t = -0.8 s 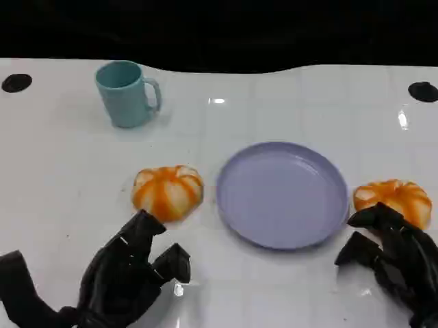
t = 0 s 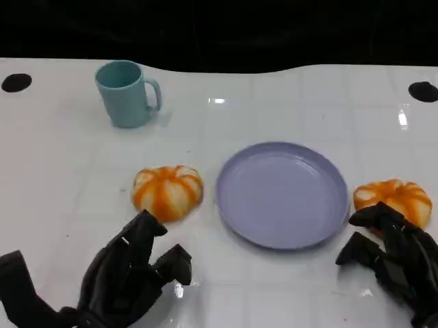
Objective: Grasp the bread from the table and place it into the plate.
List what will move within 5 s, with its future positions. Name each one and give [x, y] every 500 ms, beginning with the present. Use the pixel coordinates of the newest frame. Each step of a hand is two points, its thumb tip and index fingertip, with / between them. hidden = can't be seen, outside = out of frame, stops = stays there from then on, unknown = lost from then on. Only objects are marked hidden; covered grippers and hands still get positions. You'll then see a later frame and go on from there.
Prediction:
round orange-striped bread: [168, 193] [168, 193] [168, 193] [168, 193] [168, 193] [168, 193] [170, 188] [172, 170] [201, 140] [250, 137] [279, 156]
left black robot hand: [185, 282]/[165, 231] [186, 260]/[176, 196] [186, 238]/[188, 160] [174, 223]/[187, 145] [165, 214]/[181, 150] [167, 208]/[183, 161] [169, 200]/[185, 167] [171, 183]/[185, 153] [199, 163]/[211, 126] [245, 159]/[260, 122] [270, 173]/[291, 139]

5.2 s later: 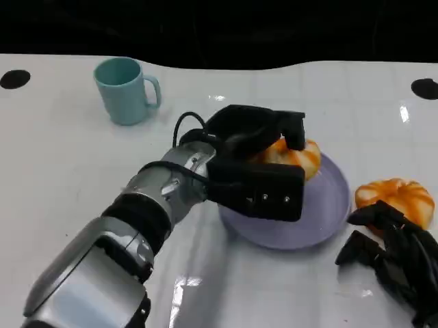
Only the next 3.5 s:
round orange-striped bread: [284, 164] [291, 184] [299, 205] [300, 209] stops
left black robot hand: [275, 180]/[297, 147] [278, 178]/[297, 136] [280, 175]/[298, 126] [256, 195]/[263, 144] [226, 219]/[220, 168] [196, 244]/[176, 193] [186, 273]/[164, 221] [184, 283]/[163, 230]

